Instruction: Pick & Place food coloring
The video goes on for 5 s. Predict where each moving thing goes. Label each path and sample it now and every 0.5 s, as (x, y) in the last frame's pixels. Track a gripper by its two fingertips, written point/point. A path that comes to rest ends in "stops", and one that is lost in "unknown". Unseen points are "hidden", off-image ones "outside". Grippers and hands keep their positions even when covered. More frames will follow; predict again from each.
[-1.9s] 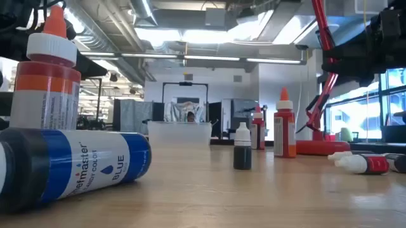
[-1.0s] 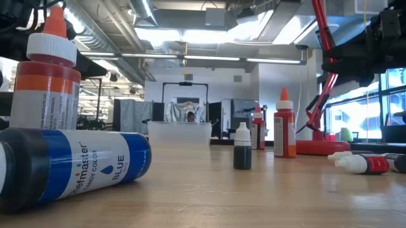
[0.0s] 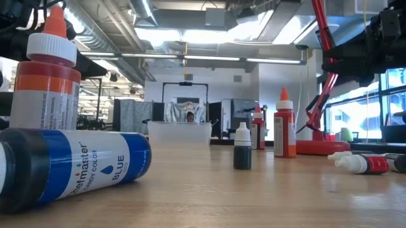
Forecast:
robot's left gripper: (107, 74)/(107, 74) (107, 74)/(107, 74) (107, 74)/(107, 74) (107, 74)/(107, 74) (107, 74)/(107, 73) (110, 64)/(109, 60) (110, 61)/(109, 55) (111, 59)/(108, 48) (111, 51)/(108, 34) (84, 69)/(88, 58) (47, 85)/(57, 80)

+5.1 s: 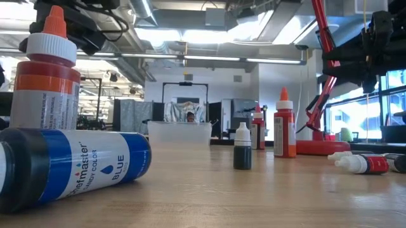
purple food coloring bottle: hidden hidden hidden hidden hidden (133, 72) (166, 79) (165, 113) (159, 123) (156, 125) (155, 125)
translucent plastic bin: (180, 135) (180, 135) (180, 135) (180, 135) (180, 135) (180, 135) (180, 135) (178, 135) (175, 135) (174, 135) (171, 135)
robot's left gripper: (46, 85)/(56, 80) (34, 86)/(48, 81) (33, 95)/(46, 95) (35, 99)/(45, 100) (38, 99)/(43, 99) (129, 58)/(134, 56) (162, 72)/(166, 71) (160, 114)/(164, 113) (156, 117)/(160, 117) (155, 116)/(161, 117) (158, 101)/(163, 102)

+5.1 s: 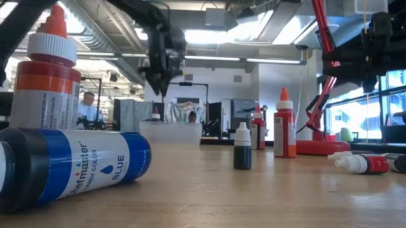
robot's left gripper: (158, 93)/(164, 94) (174, 36)/(175, 32) outside outside outside (98, 51)/(67, 18) (79, 68)/(52, 47) (70, 87)/(43, 72) (72, 86)/(46, 70) (71, 87)/(45, 71) (62, 110)/(34, 105)

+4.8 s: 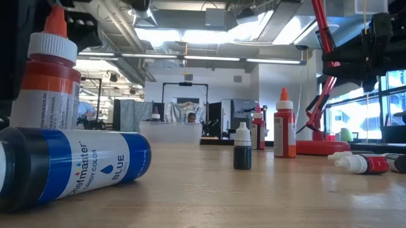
orange food coloring bottle: (46, 97) (46, 97) (43, 63) (151, 42) (169, 79) (172, 112) (169, 122) (166, 125) stops
robot's left gripper: (50, 109)/(11, 101) (59, 108)/(36, 104) (65, 68)/(51, 54) (149, 51)/(154, 47) (165, 87)/(171, 87) (168, 115)/(174, 116) (167, 119)/(172, 122) (166, 120)/(171, 122) (164, 120)/(167, 123) stops

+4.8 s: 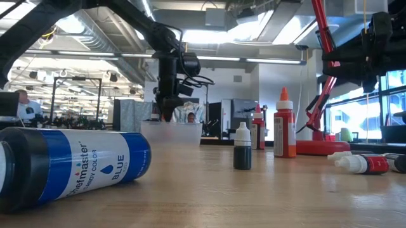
robot's left gripper: (165, 120)/(167, 123) (164, 119)/(167, 123) (161, 116)/(164, 121) (164, 108)/(168, 114) (190, 87)/(197, 84) (191, 43)/(198, 31) (81, 75)/(89, 78) (94, 114)/(89, 116) (96, 127)/(86, 127) (100, 138)/(87, 141) (89, 150)/(75, 153)

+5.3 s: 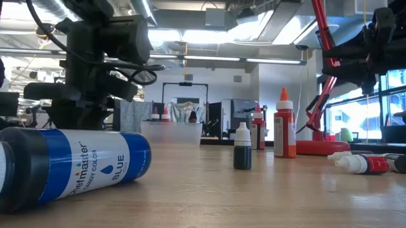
small dark dropper bottle: hidden hidden hidden hidden (133, 115) (146, 119) (156, 127) hidden hidden hidden hidden
robot's left gripper: (89, 150)/(75, 153) (91, 150)/(76, 153) (86, 152)/(77, 153) (86, 149)/(81, 150) (153, 98)/(154, 98) (158, 98)/(161, 98) (156, 126)/(158, 127) (156, 131)/(159, 132) (156, 131)/(159, 132) (158, 119)/(162, 120) (197, 46)/(199, 39)

